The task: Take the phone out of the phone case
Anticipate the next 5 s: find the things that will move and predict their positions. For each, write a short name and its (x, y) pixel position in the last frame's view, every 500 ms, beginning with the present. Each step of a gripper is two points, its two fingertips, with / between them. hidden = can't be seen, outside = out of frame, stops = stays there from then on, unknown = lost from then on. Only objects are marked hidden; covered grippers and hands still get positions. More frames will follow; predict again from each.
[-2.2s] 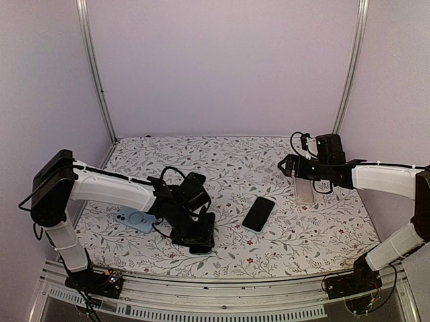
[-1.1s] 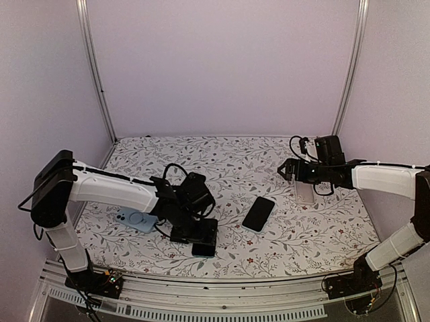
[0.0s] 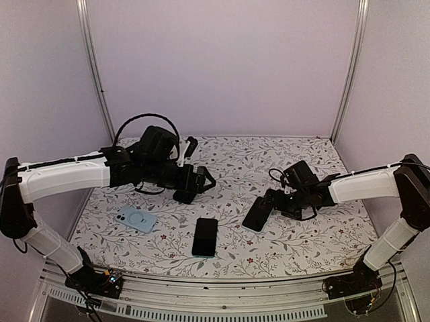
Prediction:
black phone: (259, 214) (255, 213) (250, 212) (248, 211) (247, 211) (246, 211) (244, 210) (242, 211) stops
pale blue phone case: (259, 215) (255, 214) (250, 213) (248, 212) (247, 212) (246, 212) (244, 210) (242, 211) stops
robot's left gripper: (192, 182)/(215, 184) (196, 177)/(218, 177) (195, 172)/(214, 167) (199, 173)/(217, 165) (200, 176)/(218, 167) (201, 178)/(217, 167) (205, 187)/(219, 174) (212, 197)/(223, 181) (211, 200)/(221, 183) (206, 195)/(217, 179) (201, 194)/(211, 178)
robot's right gripper: (259, 206)/(281, 213) (240, 198)/(262, 203) (236, 204)/(260, 202) (236, 215)/(262, 211) (237, 223)/(263, 218) (238, 225)/(260, 219) (238, 222)/(258, 216) (235, 197)/(247, 194) (231, 206)/(254, 201) (232, 224)/(258, 217) (229, 226)/(253, 219)

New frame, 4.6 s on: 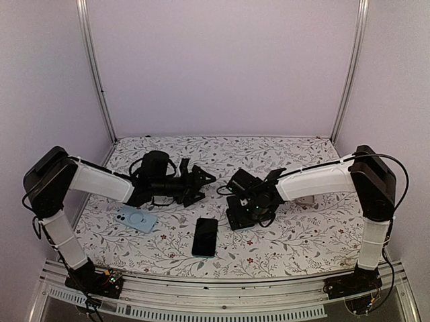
black phone: (240, 212) (240, 212) (241, 212) (242, 211) (242, 209) (244, 208) (246, 208) (247, 207) (247, 207) (243, 199) (232, 180)
pale blue phone case: (240, 213) (240, 213) (241, 213) (242, 212) (242, 210) (244, 209) (246, 208) (247, 208) (247, 207) (243, 199) (232, 181)
robot's left gripper: (204, 195)/(215, 179) (199, 195)/(210, 179) (200, 194)/(210, 178) (201, 197)/(211, 180) (207, 197)/(216, 179) (217, 204)/(226, 187) (224, 205)/(233, 190) (232, 203)/(238, 194) (237, 203)/(239, 198) (237, 197)/(238, 195) (222, 173)/(222, 171)
robot's right gripper: (231, 225)/(257, 218) (229, 227)/(253, 220) (232, 225)/(253, 219) (235, 219)/(256, 213) (235, 216)/(256, 212) (238, 214)/(258, 213) (239, 213)/(258, 215) (240, 213)/(258, 215) (240, 213)/(258, 215) (239, 211)/(259, 213) (229, 186)/(252, 188)

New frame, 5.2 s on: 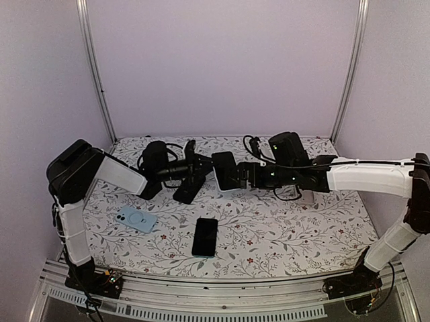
black phone: (226, 171) (219, 162) (212, 156) (208, 152) (206, 149) (204, 143) (202, 137) (199, 134) (200, 134) (203, 133) (206, 130)
pale blue phone case: (226, 172) (219, 163) (212, 156) (208, 152) (206, 149) (204, 143) (202, 137) (199, 134) (200, 134) (203, 133) (206, 130)
robot's left gripper: (217, 164)/(218, 162) (209, 149)/(209, 148) (200, 143)/(199, 142) (201, 143)/(200, 140) (200, 138)/(200, 136) (198, 132)/(197, 131) (194, 125)/(193, 123) (190, 120)/(189, 119) (194, 122)/(193, 121) (197, 117)/(196, 116) (202, 117)/(201, 116)
robot's right gripper: (227, 178)/(249, 180) (215, 164)/(227, 167) (211, 168)/(213, 169) (208, 170)/(209, 170) (210, 162)/(214, 165) (220, 158)/(221, 159) (222, 158)/(222, 158) (225, 163)/(226, 164) (231, 166)/(232, 166) (224, 150)/(222, 146) (213, 147)/(212, 146)

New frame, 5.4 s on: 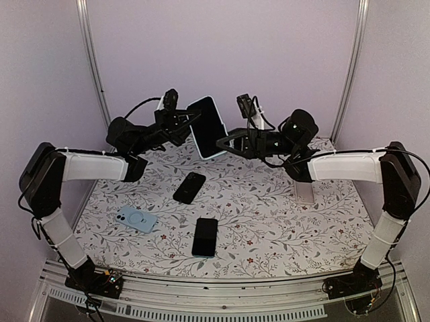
black phone: (208, 127) (211, 125) (216, 123) (228, 135) (227, 134) (226, 128) (225, 124) (223, 123) (222, 122) (219, 118) (212, 120)
pale blue phone case: (208, 127) (211, 125) (216, 123) (228, 135) (227, 134) (226, 128) (225, 124) (223, 124) (222, 124) (219, 120) (213, 122)
robot's left gripper: (203, 116)/(202, 114) (206, 113)/(205, 111) (211, 113)/(209, 111) (222, 123)/(221, 121) (221, 122)/(220, 120) (217, 118)/(217, 116) (216, 115)/(216, 113) (215, 115)/(215, 113) (213, 115)/(213, 113) (210, 116)/(210, 114) (205, 108)/(204, 106)
robot's right gripper: (217, 146)/(212, 144) (221, 144)/(215, 140) (224, 138)/(223, 129) (218, 148)/(220, 143) (215, 149)/(220, 148) (220, 153)/(225, 152) (222, 150)/(224, 149) (223, 148)/(228, 144) (223, 146)/(231, 141) (225, 153)/(234, 148) (236, 162)/(247, 161)

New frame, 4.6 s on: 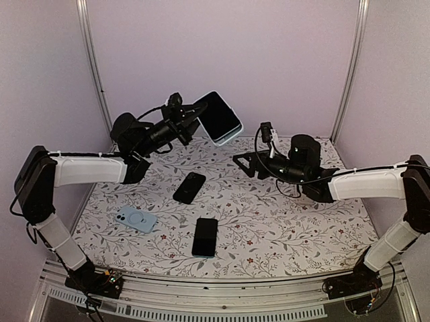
black phone: (218, 117) (211, 121) (209, 127) (210, 132) (210, 136) (211, 139) (215, 140) (216, 138) (218, 136) (218, 132) (218, 128)
pale blue phone case: (218, 119) (211, 123) (209, 129) (210, 133) (210, 137) (211, 141) (215, 141) (216, 139) (218, 138) (218, 133) (218, 130)
robot's left gripper: (208, 108)/(207, 106) (202, 111)/(200, 109) (200, 117)/(199, 115) (202, 121)/(201, 119) (203, 125)/(202, 123) (206, 127)/(206, 126) (210, 129)/(210, 128) (211, 131)/(211, 129) (215, 142)/(215, 133) (205, 144)/(206, 139) (204, 148)/(205, 145)
robot's right gripper: (234, 158)/(245, 156) (239, 155)/(248, 153) (242, 153)/(244, 153) (239, 154)/(238, 155) (233, 152)/(231, 155) (228, 155)/(227, 160) (221, 155)/(221, 160) (220, 158)/(220, 159) (222, 153)/(222, 154) (223, 143)/(223, 145) (223, 143)/(222, 145)

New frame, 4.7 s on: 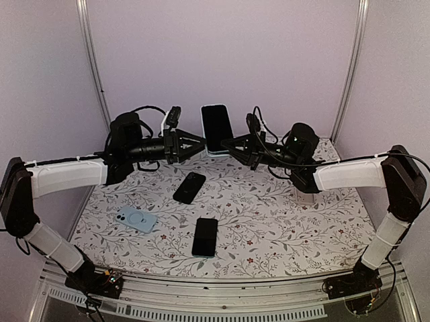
black phone: (218, 129) (218, 127) (217, 125) (216, 126) (212, 130) (213, 148) (229, 180) (241, 212) (237, 224) (235, 232) (234, 235)
pale blue phone case: (218, 131) (218, 129) (217, 127) (215, 128) (205, 125) (182, 116) (170, 113) (165, 116) (160, 124) (157, 129) (157, 131)
robot's left gripper: (204, 146)/(205, 142) (205, 150)/(206, 146) (211, 151)/(212, 147) (213, 148)/(213, 148) (198, 143)/(199, 142) (181, 133)/(182, 132) (170, 131)/(171, 130) (164, 139)/(165, 138) (157, 148)/(158, 148) (157, 153)/(157, 152) (157, 157)/(158, 156)
robot's right gripper: (223, 144)/(222, 145) (223, 143)/(223, 144) (221, 142)/(221, 143) (219, 143)/(219, 144) (215, 148)/(215, 149) (219, 162)/(219, 164) (242, 193)/(243, 194) (241, 226)/(243, 227) (238, 243)/(240, 244) (234, 245)/(235, 246) (230, 249)/(235, 254)

